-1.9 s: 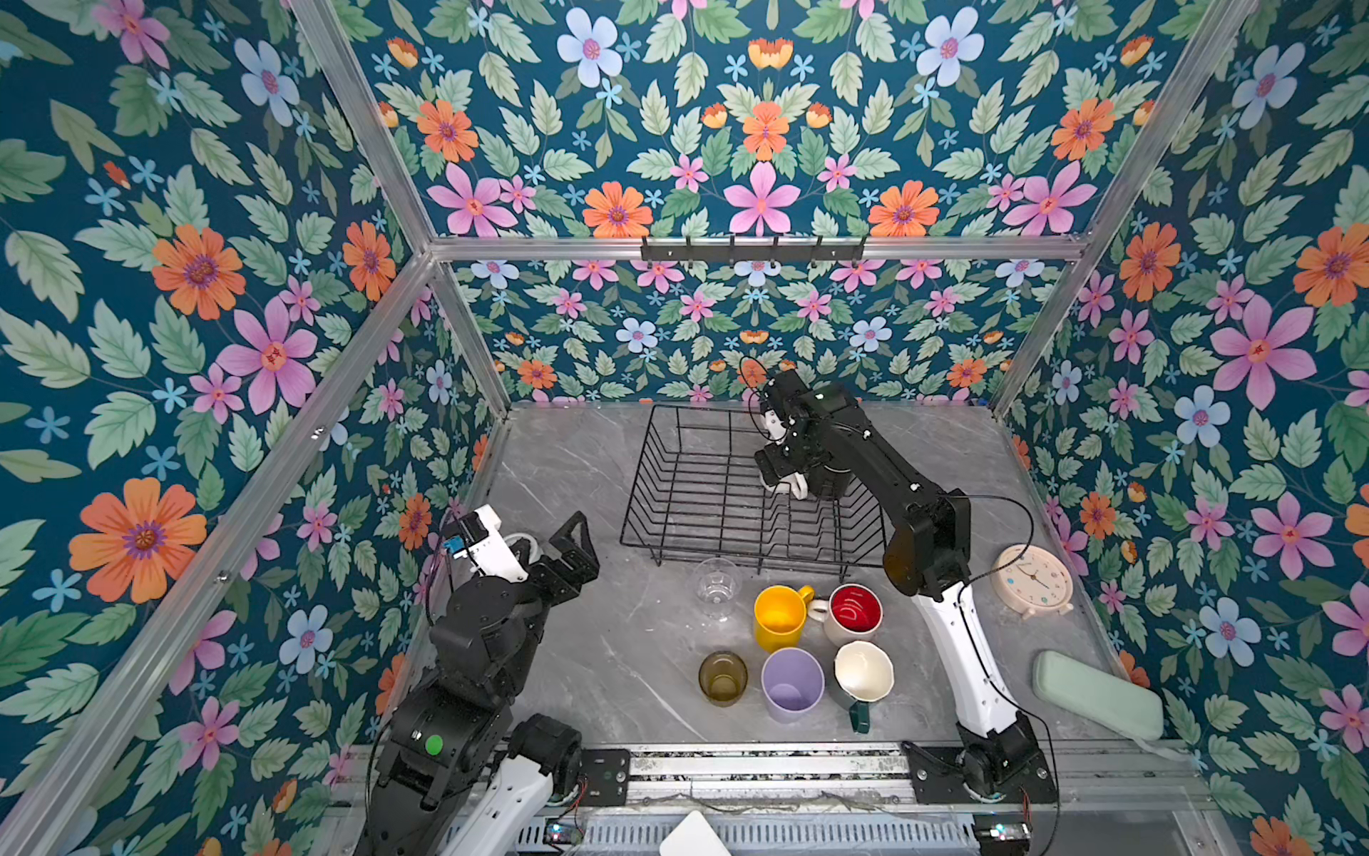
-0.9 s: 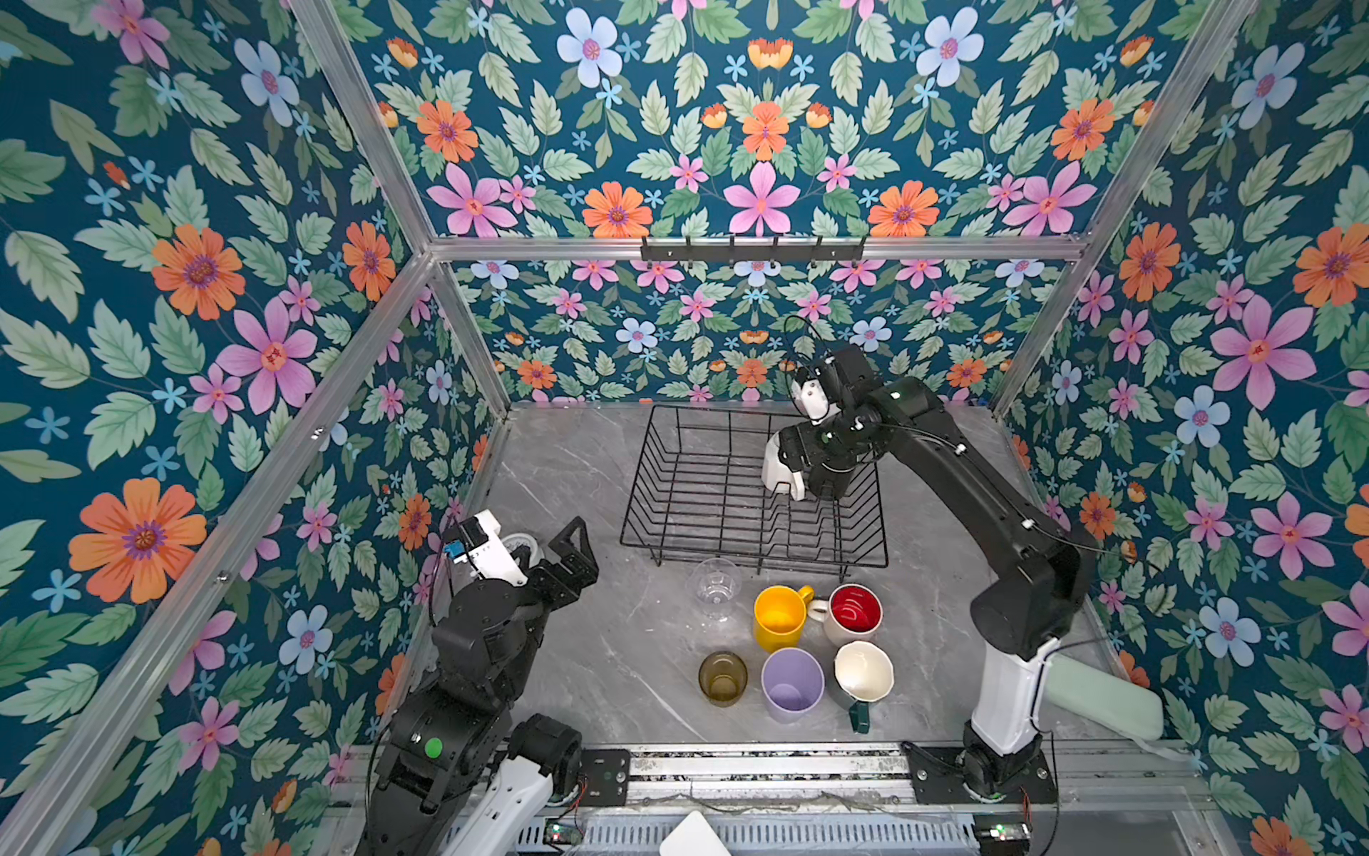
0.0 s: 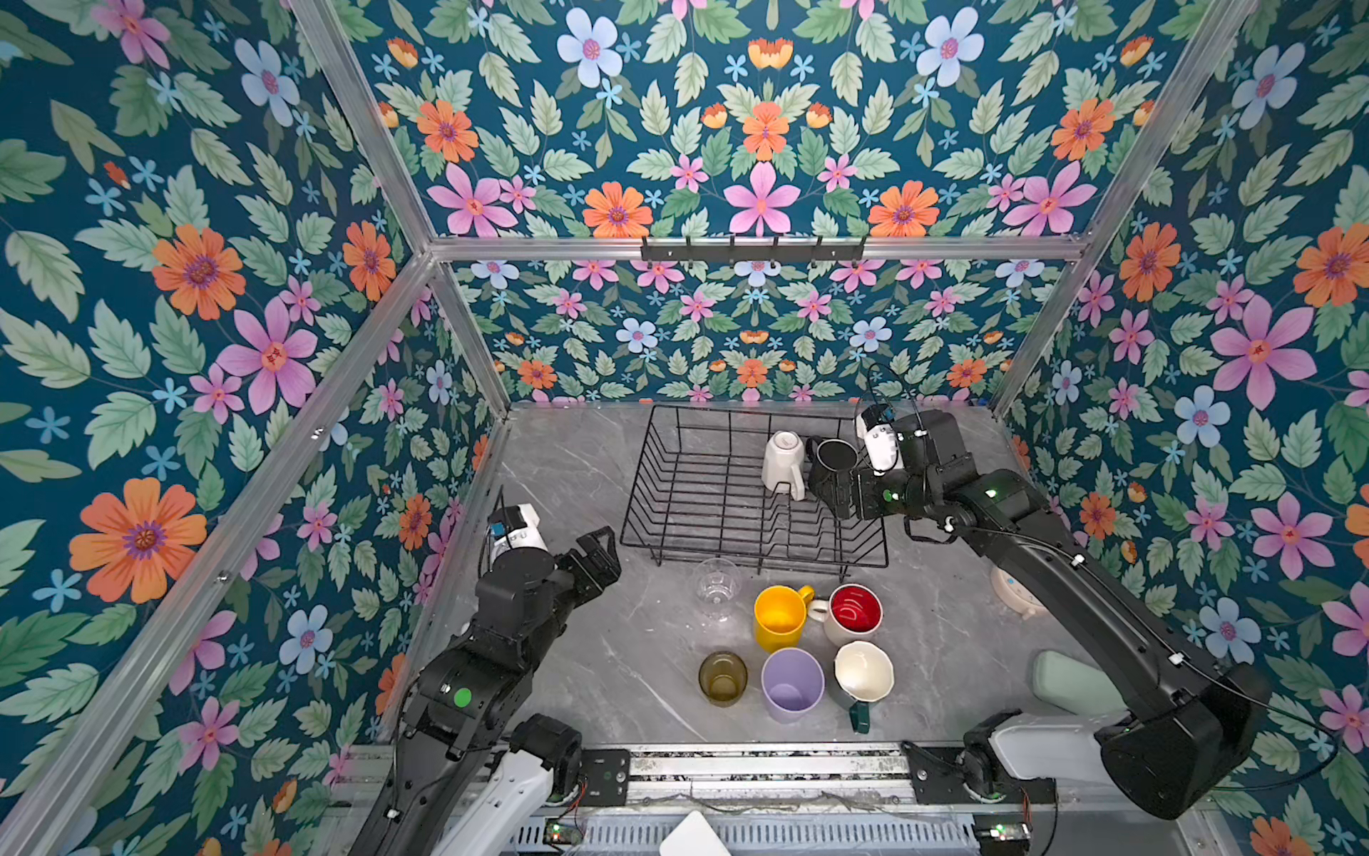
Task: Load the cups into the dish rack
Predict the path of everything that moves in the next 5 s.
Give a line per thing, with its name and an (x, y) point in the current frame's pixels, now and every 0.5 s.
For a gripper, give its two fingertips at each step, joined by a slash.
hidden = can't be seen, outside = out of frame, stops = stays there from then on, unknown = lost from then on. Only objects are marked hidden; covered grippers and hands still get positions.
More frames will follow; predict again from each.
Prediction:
clear glass cup: (717, 586) (717, 586) (717, 586) (717, 586) (717, 586) (717, 586) (712, 583) (702, 575) (691, 567) (725, 542) (743, 533)
robot's left gripper: (567, 556)/(612, 532) (641, 586)/(676, 573) (658, 587)/(697, 578) (673, 587)/(708, 581) (683, 590)/(716, 587) (689, 590)/(712, 588) (694, 591)/(701, 590) (684, 599)/(686, 598) (665, 569)/(667, 569) (696, 548)/(697, 548) (719, 539)/(720, 539)
robot's right gripper: (819, 490)/(869, 482) (823, 496)/(873, 486) (820, 497)/(870, 487) (817, 501)/(865, 492) (817, 503)/(866, 493) (816, 505)/(864, 496) (816, 507)/(864, 497) (815, 507)/(862, 498) (806, 501)/(851, 493) (798, 486)/(818, 480) (796, 503)/(800, 497)

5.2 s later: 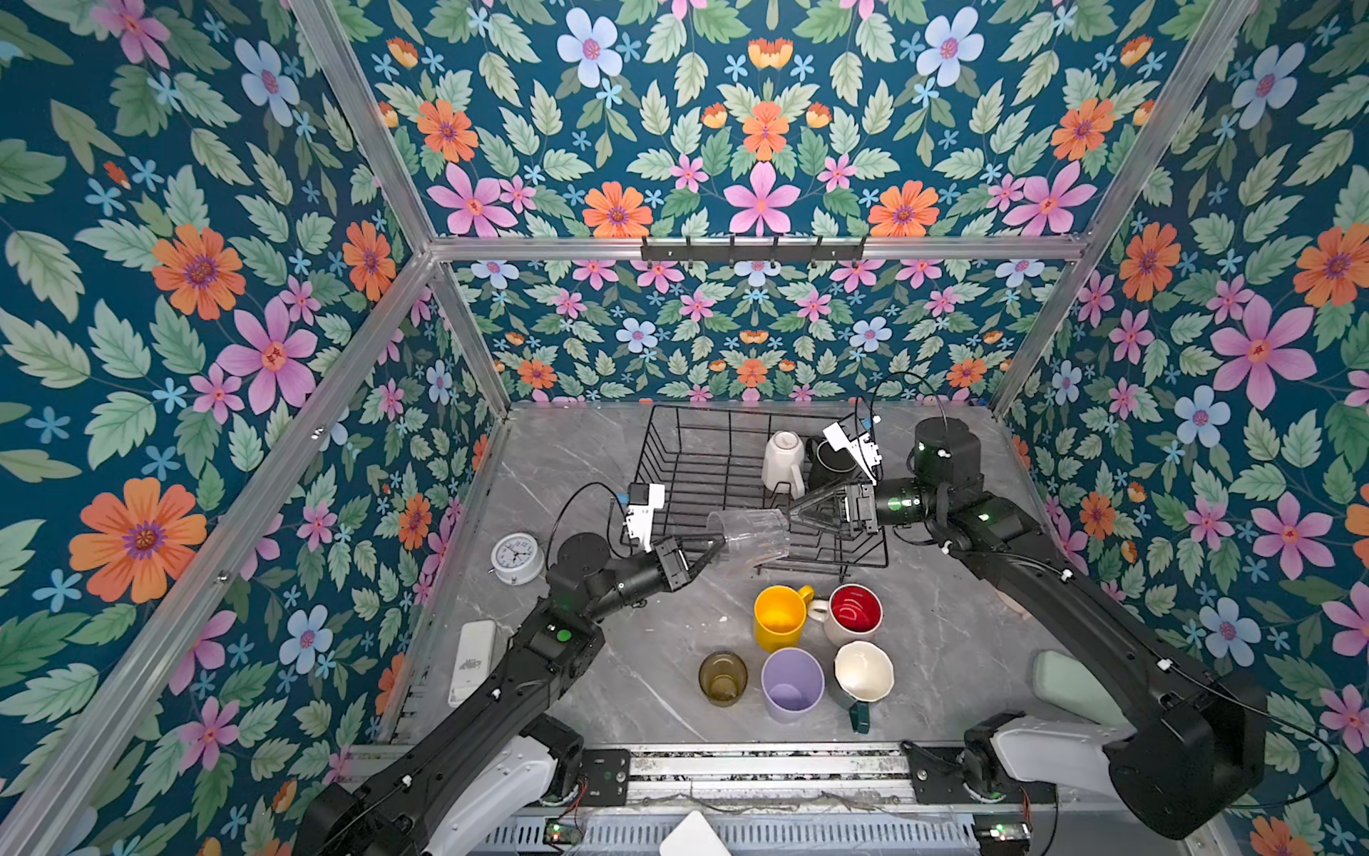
clear glass cup: (749, 531) (749, 531) (749, 529) (748, 527) (747, 528) (750, 520) (776, 502) (824, 484) (843, 490) stops
robot's left gripper: (721, 537)/(722, 536) (724, 532)/(725, 532) (726, 530)/(727, 530) (726, 530)/(727, 529) (727, 529)/(728, 529) (724, 525)/(727, 525) (705, 524)/(724, 521) (652, 524)/(685, 514) (602, 539)/(641, 526) (579, 551)/(621, 536) (572, 557)/(615, 541)
robot's right gripper: (790, 512)/(792, 505) (767, 528)/(768, 525) (752, 529)/(753, 530) (746, 533)/(746, 533) (748, 532)/(746, 534) (747, 525)/(747, 527) (775, 497)/(780, 502) (820, 491)/(841, 491) (845, 494)/(878, 492) (834, 494)/(869, 487) (828, 507)/(862, 498)

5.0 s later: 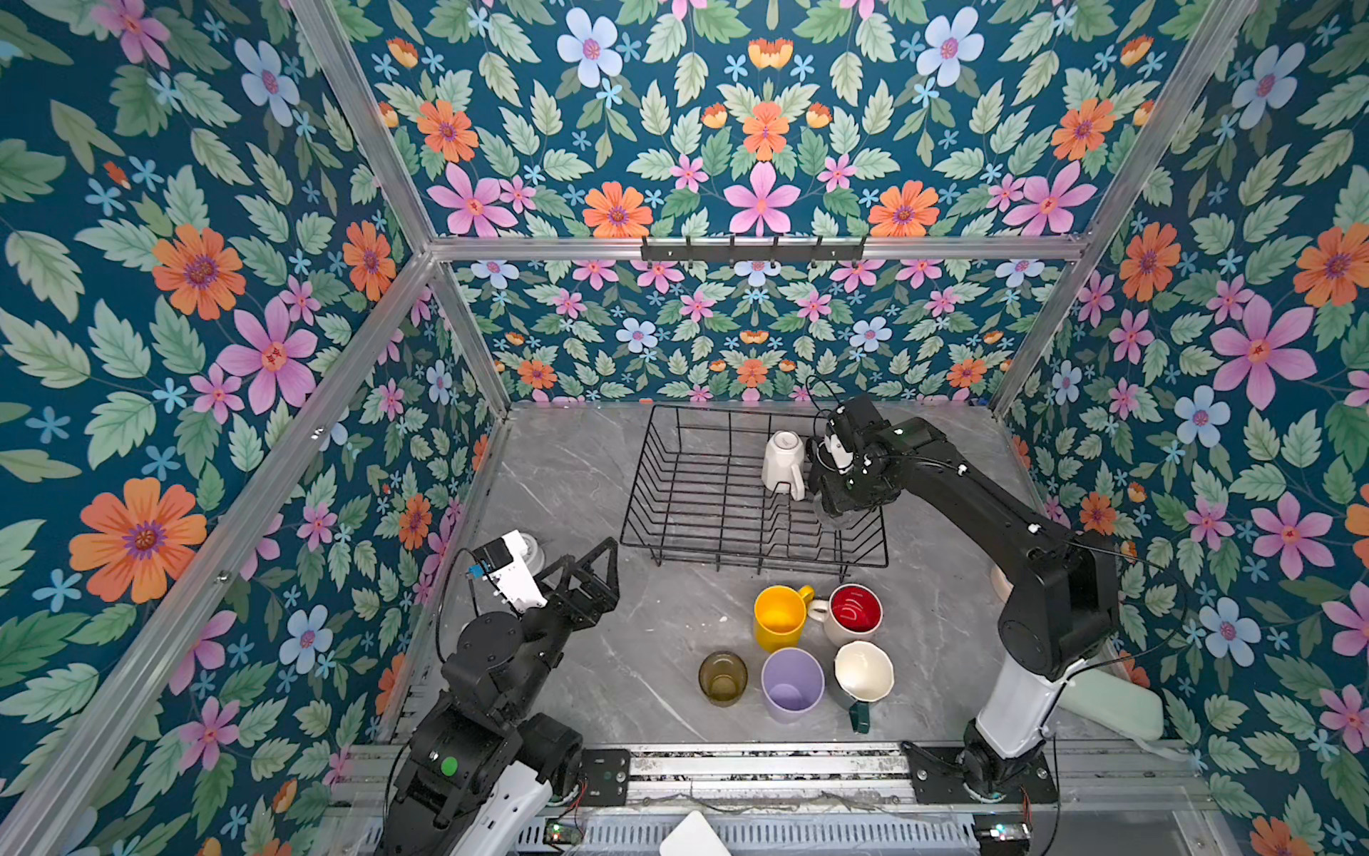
robot's left gripper: (573, 557)/(615, 541) (571, 559)/(614, 543) (571, 561)/(615, 544) (572, 562)/(615, 544) (573, 561)/(617, 543) (575, 559)/(619, 542) (575, 558)/(619, 541) (573, 560)/(616, 540) (602, 563)/(639, 547) (657, 584)/(693, 581) (686, 647)/(725, 654)

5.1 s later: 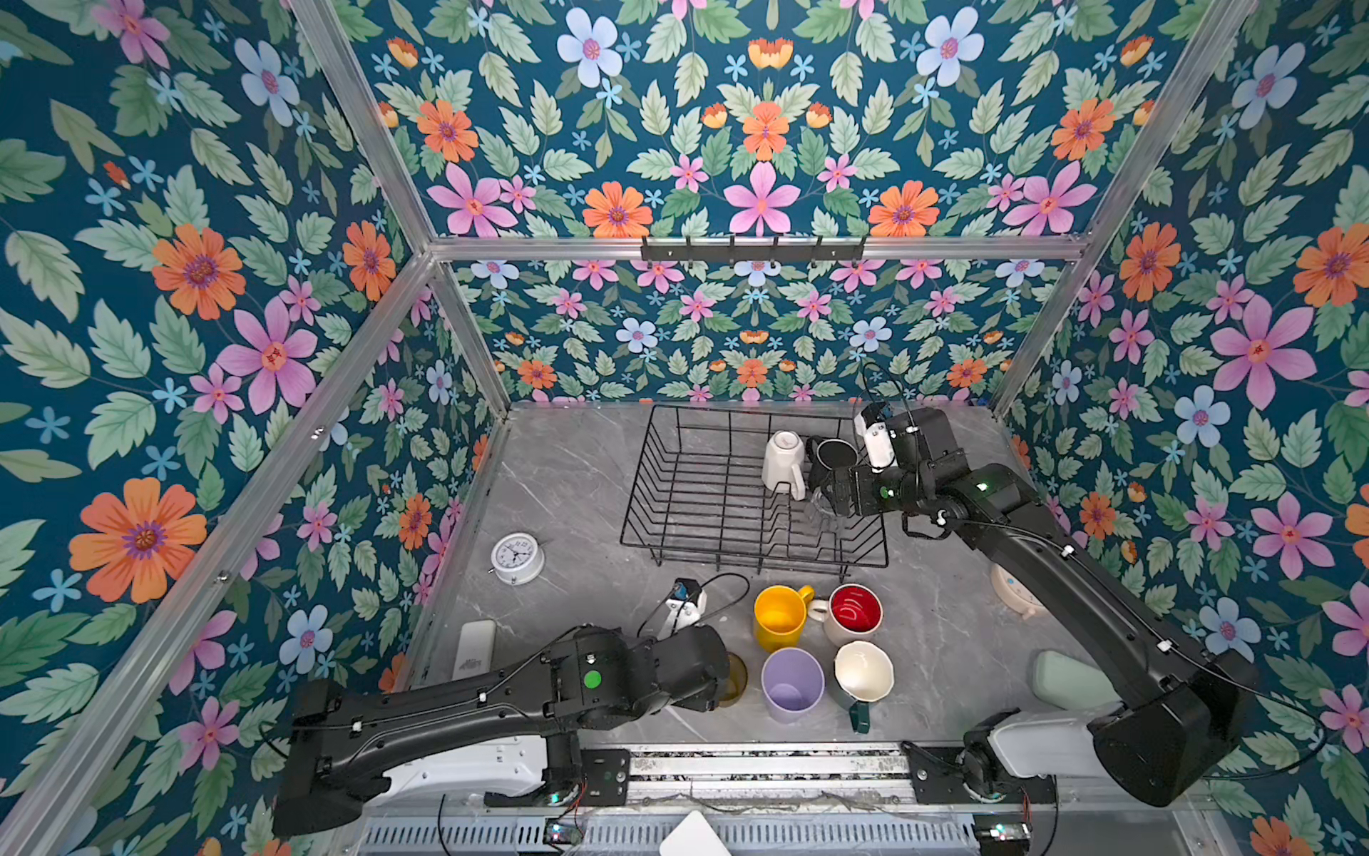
amber tumbler: (723, 678) (723, 678) (723, 678) (723, 678) (722, 680) (713, 668) (695, 633) (676, 597) (693, 577) (709, 558) (720, 534)
robot's left gripper: (684, 662)/(723, 670) (679, 677)/(718, 683) (679, 671)/(717, 675) (690, 673)/(723, 676) (695, 679)/(712, 681) (697, 680)/(699, 681) (668, 634)/(670, 634) (656, 600)/(658, 600) (676, 582)/(677, 582) (684, 558)/(686, 557) (696, 535)/(698, 535)
robot's right gripper: (824, 488)/(876, 479) (822, 490)/(874, 482) (820, 491)/(872, 483) (820, 495)/(872, 487) (820, 496)/(871, 488) (819, 497)/(870, 488) (809, 492)/(858, 485) (775, 484)/(804, 479) (771, 481)/(788, 478) (787, 477)/(801, 479) (803, 493)/(817, 493)

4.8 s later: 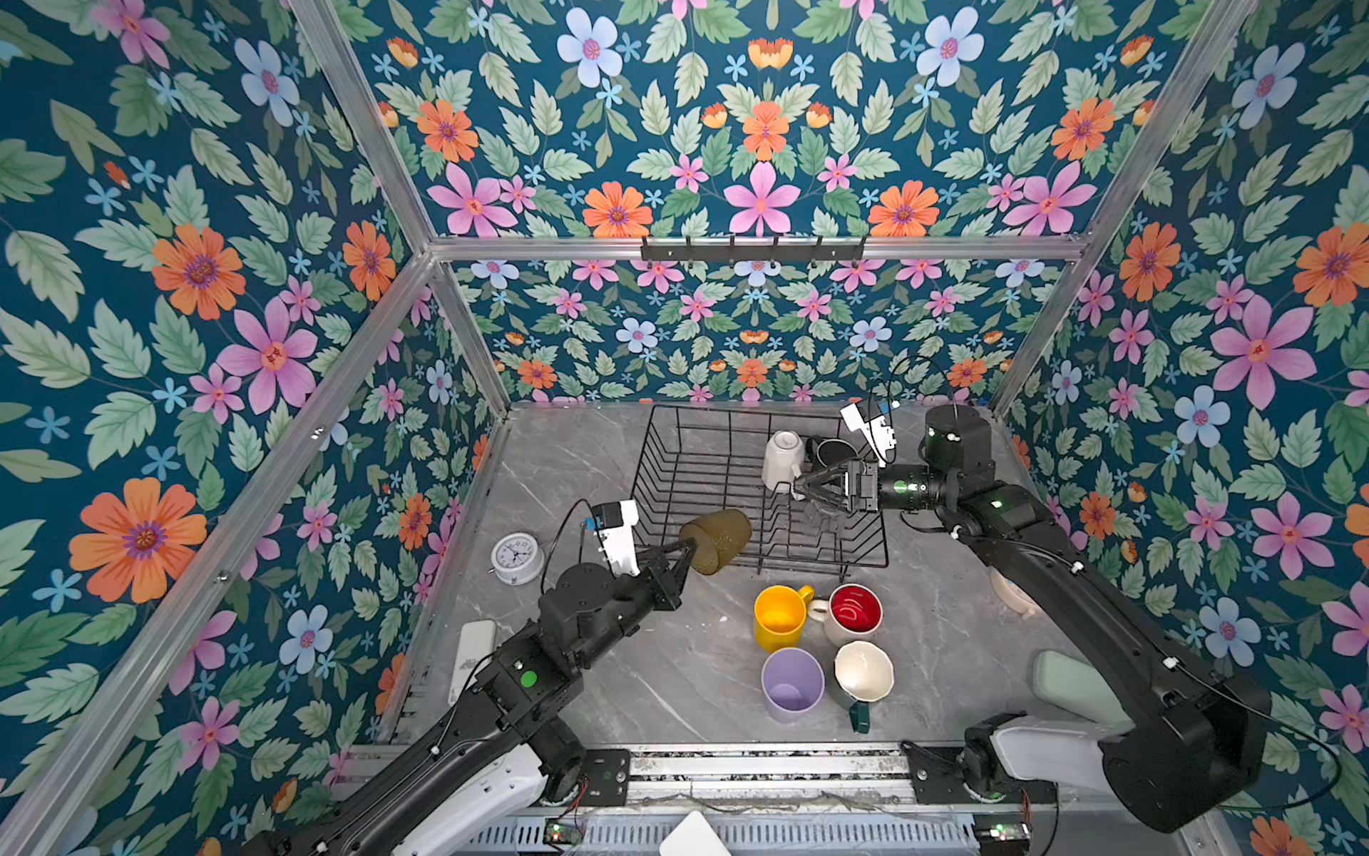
amber tumbler: (714, 539) (731, 522) (738, 523) (740, 525) (742, 526) (744, 528) stops
robot's left gripper: (692, 542)/(693, 541) (710, 518)/(711, 518) (720, 521)/(720, 521) (722, 523)/(723, 522) (724, 525)/(725, 524) (726, 527)/(726, 527) (725, 528)/(726, 527) (725, 530)/(726, 530) (727, 531)/(728, 530) stops
robot's right gripper: (796, 483)/(810, 483) (800, 497)/(812, 496) (790, 504)/(795, 500) (763, 525)/(769, 520) (751, 531)/(756, 527) (742, 534)/(748, 531) stops

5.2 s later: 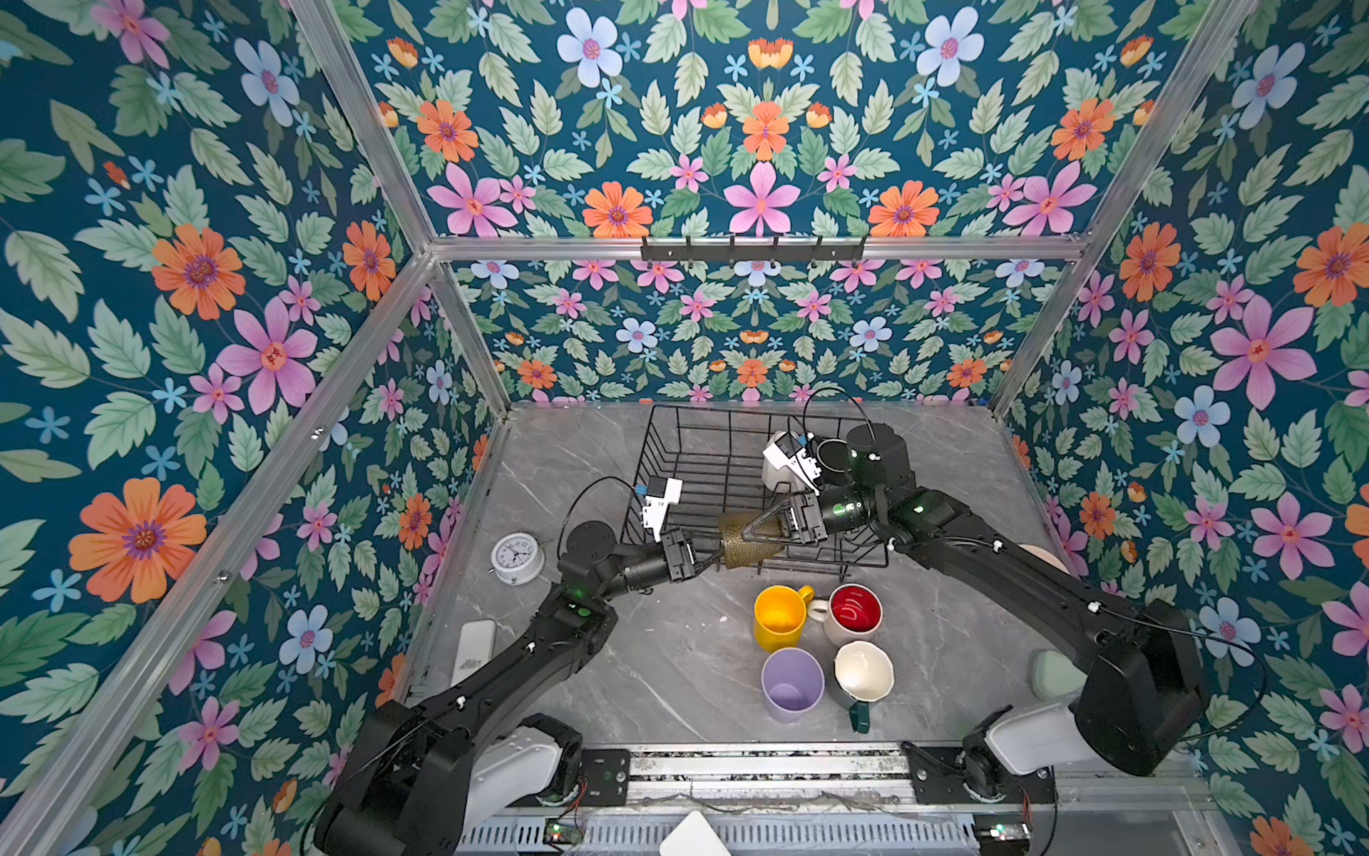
amber tumbler: (751, 537) (756, 532) (761, 527) (781, 514) (796, 506) (792, 511) (785, 521) stops
robot's left gripper: (735, 537)/(735, 537) (735, 533)/(735, 533) (731, 534)/(736, 532) (694, 516)/(711, 512) (603, 541)/(640, 527) (582, 554)/(623, 536) (574, 558)/(617, 539) (570, 561)/(613, 542) (564, 560)/(606, 539) stops
robot's right gripper: (742, 533)/(745, 533) (744, 528)/(748, 527) (752, 522)/(757, 520) (777, 511)/(789, 509) (790, 502)/(818, 497) (783, 506)/(814, 498) (772, 520)/(803, 510) (768, 531)/(798, 519) stops

